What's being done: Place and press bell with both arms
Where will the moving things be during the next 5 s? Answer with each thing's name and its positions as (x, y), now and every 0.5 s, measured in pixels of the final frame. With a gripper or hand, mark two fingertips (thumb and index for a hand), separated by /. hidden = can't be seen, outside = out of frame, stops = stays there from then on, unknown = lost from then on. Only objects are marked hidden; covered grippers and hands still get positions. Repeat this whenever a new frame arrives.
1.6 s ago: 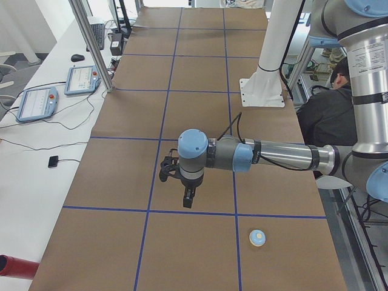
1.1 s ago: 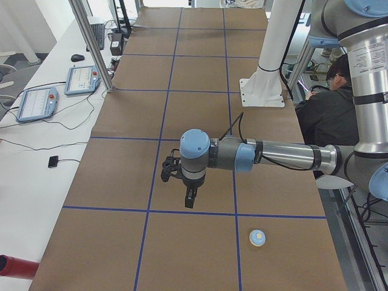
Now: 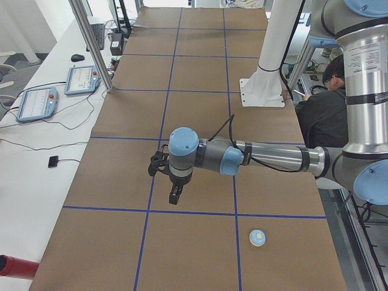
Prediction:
robot's left gripper: (176, 201)/(183, 181) (177, 196)/(186, 179) (203, 217)/(211, 199) (233, 238)/(239, 218) (246, 245)/(251, 226) (253, 245)/(257, 225) (256, 246)/(260, 226) (258, 248)/(262, 228) (258, 249)/(262, 229) (258, 248)/(262, 229) (257, 245)/(260, 231)

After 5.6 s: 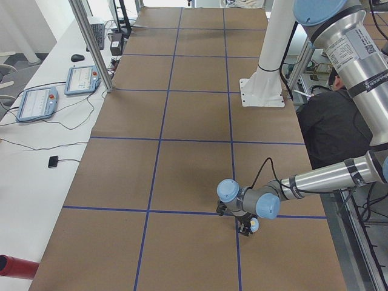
small blue bell: (251, 225) (234, 192) (216, 158) (195, 118) (189, 103) (187, 95) (186, 87) stops
person's left hand: outside outside (307, 89)/(304, 90) (307, 88)/(303, 89) (307, 88)/(303, 88) (306, 88)/(303, 87) (306, 87)/(303, 86) (307, 88)/(304, 87) (309, 89)/(306, 88) (313, 91)/(310, 89) (316, 92)/(314, 91)
robot's left gripper: (251, 232)/(255, 219) (238, 205)/(242, 192) (215, 166)/(218, 155) (194, 123)/(196, 113) (187, 95)/(187, 88) (183, 89)/(183, 83) (188, 92)/(188, 86) (188, 93)/(189, 86) (185, 91)/(186, 82) (169, 85)/(170, 75) (153, 98)/(157, 86)
robot's right gripper: (192, 11)/(191, 7) (191, 11)/(191, 7) (192, 12)/(191, 7) (191, 11)/(191, 7) (191, 11)/(191, 7) (191, 11)/(191, 7) (191, 11)/(191, 7) (191, 11)/(190, 7) (191, 11)/(190, 7) (190, 11)/(188, 7) (185, 15)/(183, 11)

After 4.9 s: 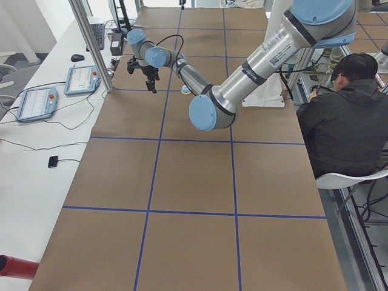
person's left hand: (316, 92)/(314, 91) (317, 93)/(314, 91) (317, 93)/(314, 92) (317, 93)/(315, 92) (318, 93)/(320, 91) (319, 93)/(322, 91) (321, 93)/(324, 90) (320, 93)/(323, 91) (320, 94)/(322, 91) stops
robot's left gripper: (155, 95)/(158, 83) (146, 130)/(155, 117) (155, 180)/(165, 163) (180, 208)/(186, 187) (191, 209)/(196, 188) stops
robot's right gripper: (185, 15)/(183, 11) (183, 24)/(180, 20) (181, 41)/(179, 36) (185, 55)/(183, 49) (188, 72)/(187, 65) (185, 84)/(185, 83) (184, 88)/(184, 88) (186, 89)/(186, 89) (186, 89)/(186, 89) (179, 83)/(179, 81) (166, 66)/(167, 59)

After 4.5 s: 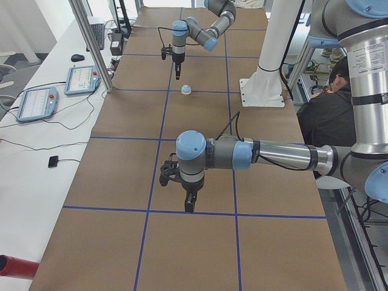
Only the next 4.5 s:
robot's left gripper: (191, 209)/(196, 188) (191, 207)/(195, 185) (190, 199)/(194, 177) (189, 201)/(193, 179) stops
robot's right gripper: (178, 82)/(178, 79) (165, 64)/(166, 57) (164, 37)/(163, 31) (174, 15)/(173, 11) (191, 4)/outside (195, 4)/outside (194, 6)/(194, 2) stops

